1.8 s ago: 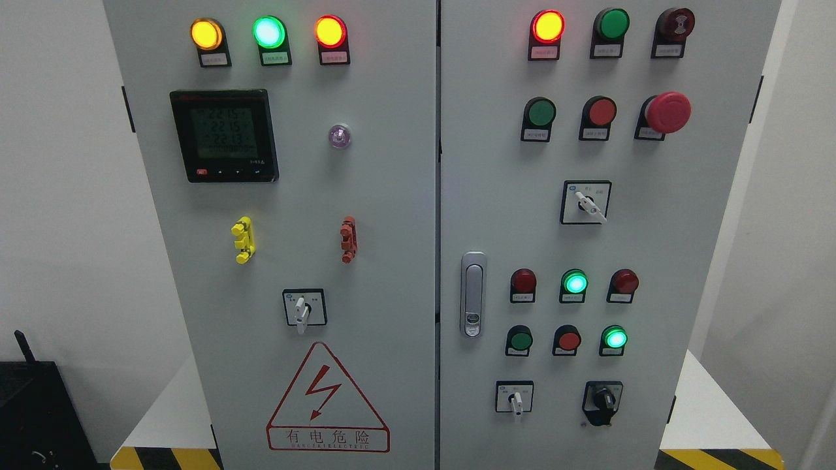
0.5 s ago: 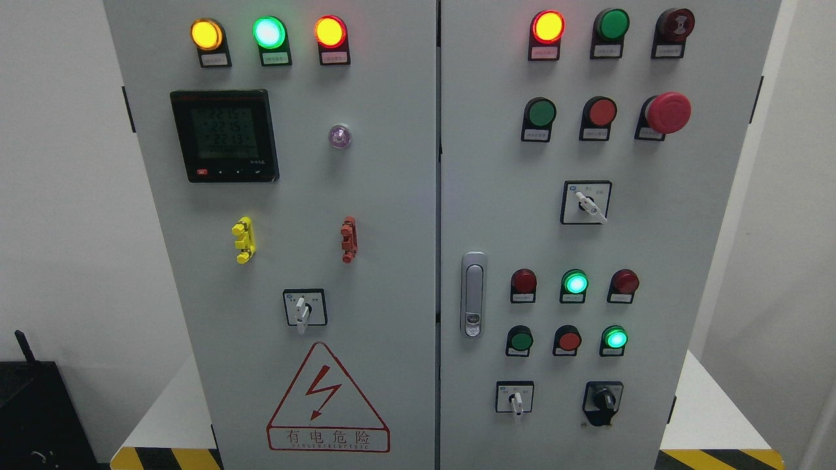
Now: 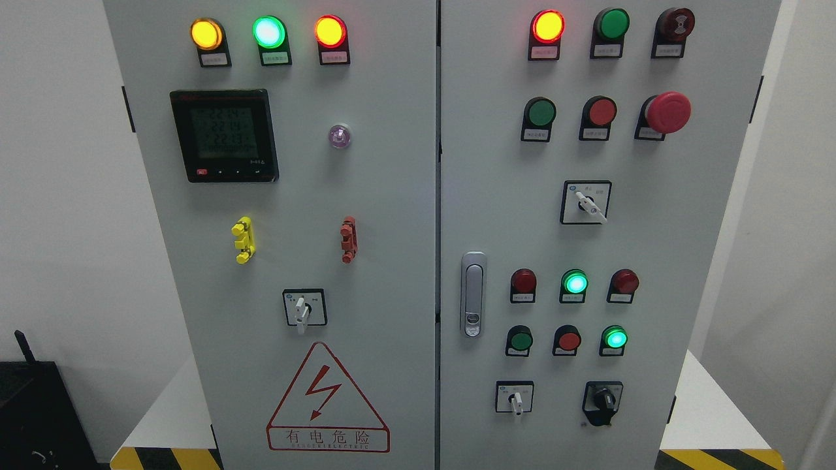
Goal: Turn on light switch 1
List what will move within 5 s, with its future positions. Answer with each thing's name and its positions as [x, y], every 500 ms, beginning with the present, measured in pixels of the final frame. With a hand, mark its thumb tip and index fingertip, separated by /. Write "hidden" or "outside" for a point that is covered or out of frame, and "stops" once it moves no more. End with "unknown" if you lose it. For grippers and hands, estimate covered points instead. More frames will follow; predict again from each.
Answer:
grey robot hand: outside outside outside outside outside [293, 424]/[277, 416] [304, 384]/[285, 383] [311, 356]/[290, 356] [314, 341]/[293, 342] [310, 334]/[288, 337] [302, 328]/[280, 333]

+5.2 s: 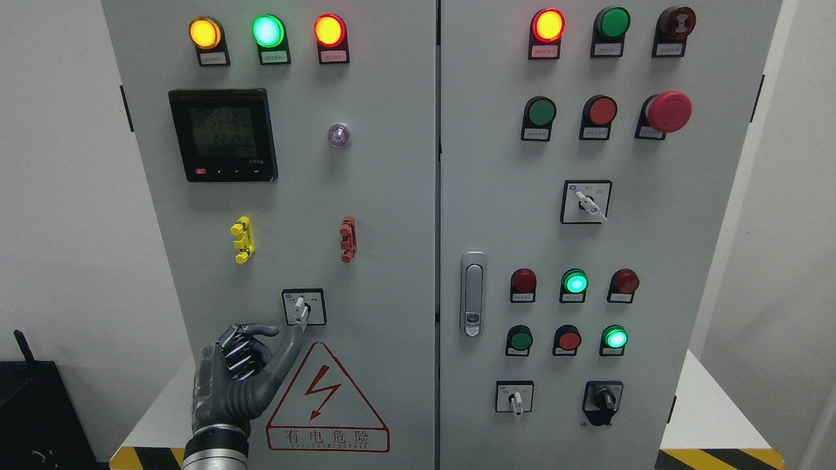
grey robot hand: [299, 325]/[277, 332] [305, 321]/[285, 326] [308, 317]/[289, 324] [310, 315]/[290, 324] [311, 313]/[291, 323] [312, 311]/[292, 322] stops

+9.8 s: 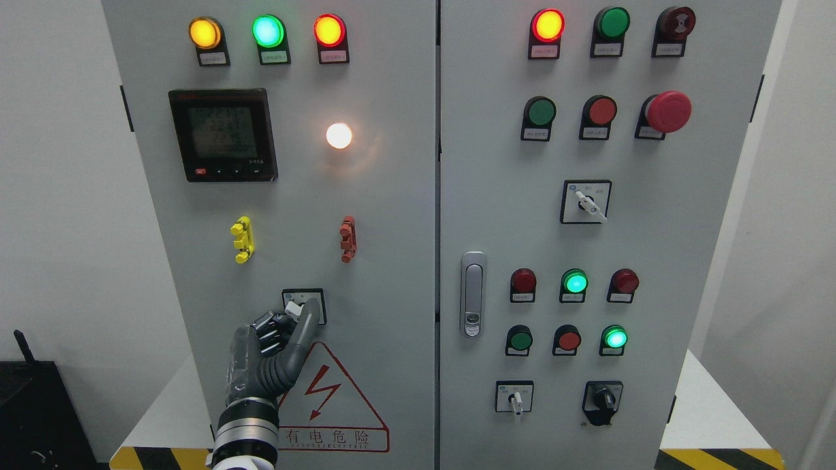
grey robot hand: [313, 299]/[293, 321] [307, 311]/[289, 332] [300, 324]/[285, 343] [289, 355]/[276, 370] [278, 448]/[271, 438] outside outside outside outside outside outside

